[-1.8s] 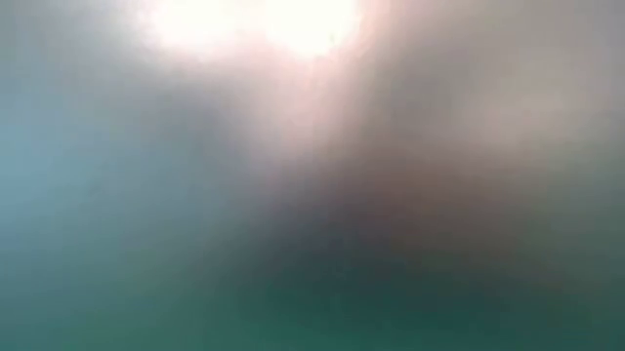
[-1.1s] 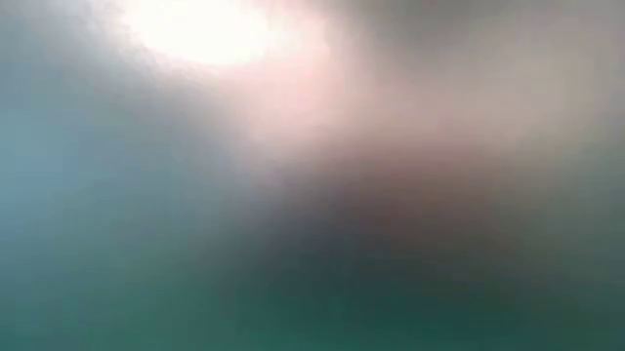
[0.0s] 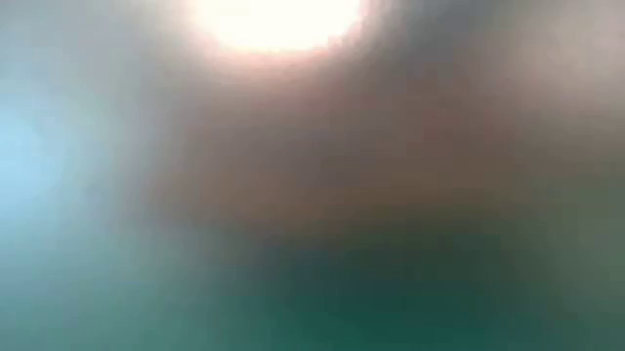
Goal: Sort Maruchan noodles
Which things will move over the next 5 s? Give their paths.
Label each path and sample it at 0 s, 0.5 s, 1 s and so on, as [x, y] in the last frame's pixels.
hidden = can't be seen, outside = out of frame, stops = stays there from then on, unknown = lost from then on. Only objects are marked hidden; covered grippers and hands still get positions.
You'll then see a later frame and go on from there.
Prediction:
red and orange noodle package: [347, 171] [352, 200] [342, 200] stops

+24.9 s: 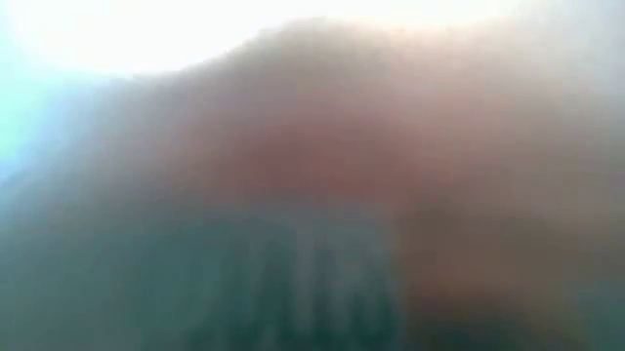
red and orange noodle package: [347, 203] [347, 203] [347, 203] [347, 203] [347, 203] [347, 203] [347, 203] [347, 203] [353, 205] [361, 209] [361, 209]

